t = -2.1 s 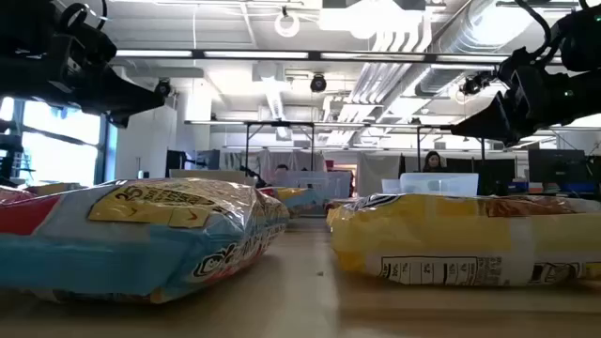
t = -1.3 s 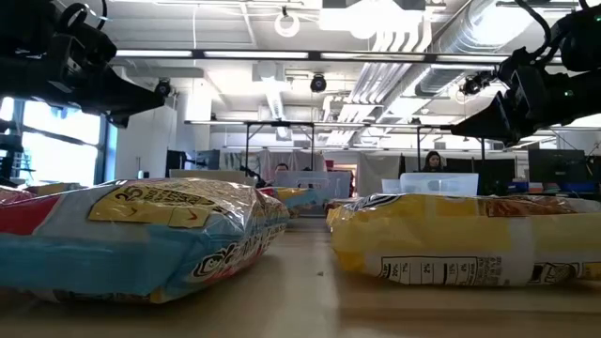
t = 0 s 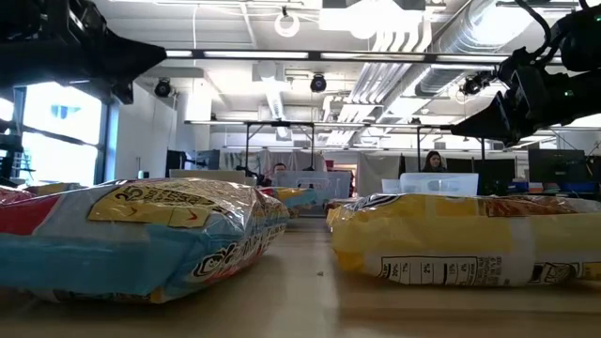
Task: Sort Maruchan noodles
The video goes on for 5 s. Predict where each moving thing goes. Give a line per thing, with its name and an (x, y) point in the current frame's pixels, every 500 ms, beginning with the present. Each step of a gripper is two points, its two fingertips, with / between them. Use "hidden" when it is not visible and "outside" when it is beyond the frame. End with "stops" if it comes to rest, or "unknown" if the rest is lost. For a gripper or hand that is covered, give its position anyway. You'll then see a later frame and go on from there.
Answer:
yellow, red and teal Maruchan packet: (71, 201) (71, 201) (71, 201) (71, 201) (71, 201) (64, 199) (98, 173) (165, 135) (229, 102) (234, 134) (232, 158)
robot's left gripper: (167, 54)/(166, 53) (178, 60)/(178, 58) (159, 127)/(159, 124) (124, 170)/(121, 168) (116, 198)/(110, 197) (97, 202)/(95, 200) (118, 158)/(118, 158) (180, 95)/(180, 95) (225, 74)/(225, 74) (227, 117)/(227, 117) (228, 143)/(228, 143)

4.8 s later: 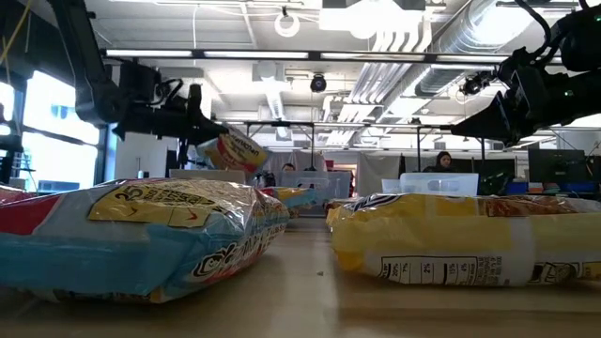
yellow, red and teal Maruchan packet: (233, 154) (231, 163) (230, 170) (230, 170) (230, 172) (228, 177) (226, 182) (222, 181) stops
robot's left gripper: (229, 135)/(229, 135) (227, 147)/(228, 144) (216, 139)/(220, 132) (238, 110)/(240, 107) (246, 147)/(244, 150) (248, 166)/(240, 174) (241, 174)/(236, 177) (233, 164)/(233, 164) (230, 149)/(229, 151) (226, 162)/(222, 168) (220, 169)/(219, 170)

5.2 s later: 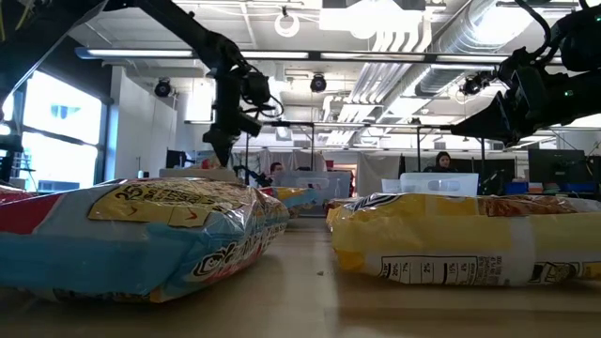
yellow, red and teal Maruchan packet: (221, 180) (223, 174) (226, 169) (222, 173) (213, 183) stops
robot's left gripper: (224, 163)/(224, 163) (229, 137)/(229, 137) (231, 130)/(231, 130) (220, 150)/(220, 150) (205, 160)/(208, 160) (209, 115)/(211, 114) (219, 99)/(219, 99) (229, 105)/(229, 105) (231, 98)/(231, 98) (236, 106)/(236, 106) (240, 113)/(240, 113)
robot's right gripper: (451, 133)/(451, 133) (451, 133)/(451, 133) (451, 133)/(451, 133) (451, 133)/(451, 133) (451, 133)/(451, 133) (451, 133)/(451, 133) (451, 133)/(451, 133) (451, 134)/(451, 134) (445, 102)/(445, 102) (443, 61)/(443, 62) (406, 112)/(412, 134)

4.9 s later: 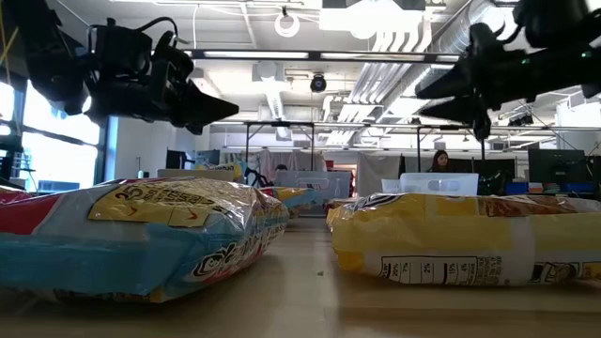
robot's right gripper: (412, 103)/(416, 121) (382, 142)/(400, 164) (376, 181)/(403, 201) (372, 204)/(408, 226) (374, 213)/(392, 224) (383, 207)/(384, 208) (393, 205)/(394, 205) (391, 203)/(413, 217) (380, 214)/(414, 234) stops

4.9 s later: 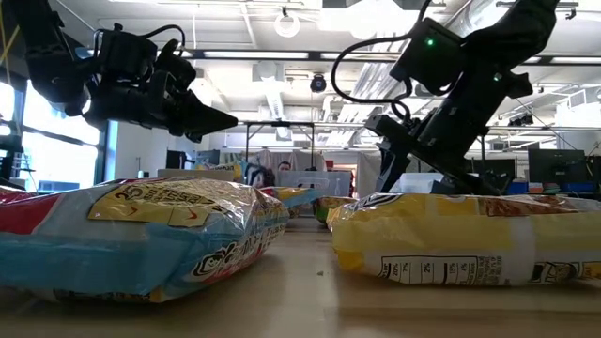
green and pink Maruchan packet: (362, 212) (362, 212) (355, 212) (342, 212) (335, 209) (357, 202) (362, 154) (333, 130) (312, 136) (315, 158) (315, 172)
robot's right gripper: (378, 212)/(413, 233) (376, 207)/(411, 228) (355, 193)/(386, 219) (350, 211)/(380, 233) (360, 221)/(364, 224) (379, 200)/(381, 201) (375, 135)/(375, 135) (339, 97)/(339, 97) (316, 137)/(316, 137) (321, 152)/(321, 152) (324, 169)/(321, 166)

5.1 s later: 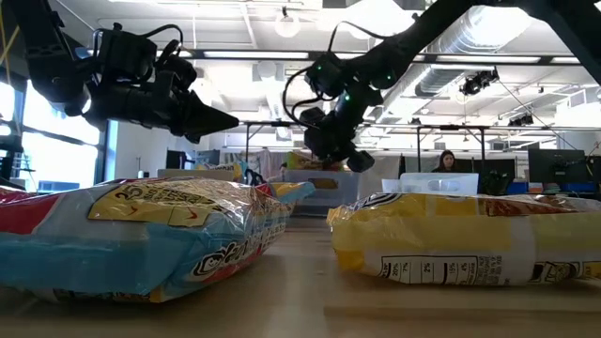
robot's right gripper: (324, 170)/(320, 165) (324, 166)/(316, 156) (325, 158)/(323, 154) (323, 156)/(323, 156) (307, 160)/(307, 160) (302, 170)/(302, 169) (305, 156)/(305, 156) (314, 144)/(314, 144) (350, 129)/(351, 130) (381, 121)/(378, 166) (363, 171)/(357, 216)

